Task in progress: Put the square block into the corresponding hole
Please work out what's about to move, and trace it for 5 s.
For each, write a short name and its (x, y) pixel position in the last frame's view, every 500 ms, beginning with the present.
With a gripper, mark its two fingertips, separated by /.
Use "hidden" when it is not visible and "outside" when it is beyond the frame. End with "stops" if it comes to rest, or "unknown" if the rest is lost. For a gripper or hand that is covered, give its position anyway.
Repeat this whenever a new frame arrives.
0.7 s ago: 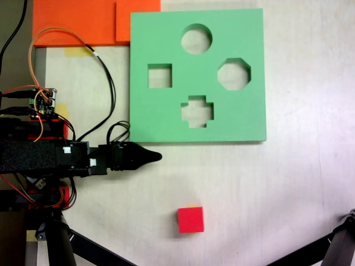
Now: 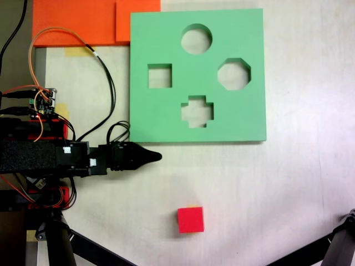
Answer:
red square block: (191, 220) (191, 220) (191, 220) (191, 220) (191, 220) hidden hidden hidden (161, 93) (160, 71) (162, 69)
black robot gripper: (161, 157)/(160, 157) (162, 168)/(163, 142) (163, 194)/(166, 151) (176, 230)/(180, 185) (188, 243)/(188, 194) (189, 233)/(189, 193) (187, 215)/(189, 192) (174, 165)/(176, 142) (160, 103)/(162, 81) (159, 80)/(160, 60) (161, 79)/(162, 58)

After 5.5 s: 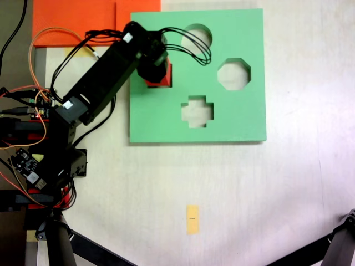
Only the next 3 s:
black robot gripper: (157, 80)/(158, 59) (157, 82)/(158, 60) (158, 89)/(159, 59) (160, 95)/(158, 57) (168, 116)/(165, 86) (180, 148)/(178, 136) (187, 167)/(185, 166)

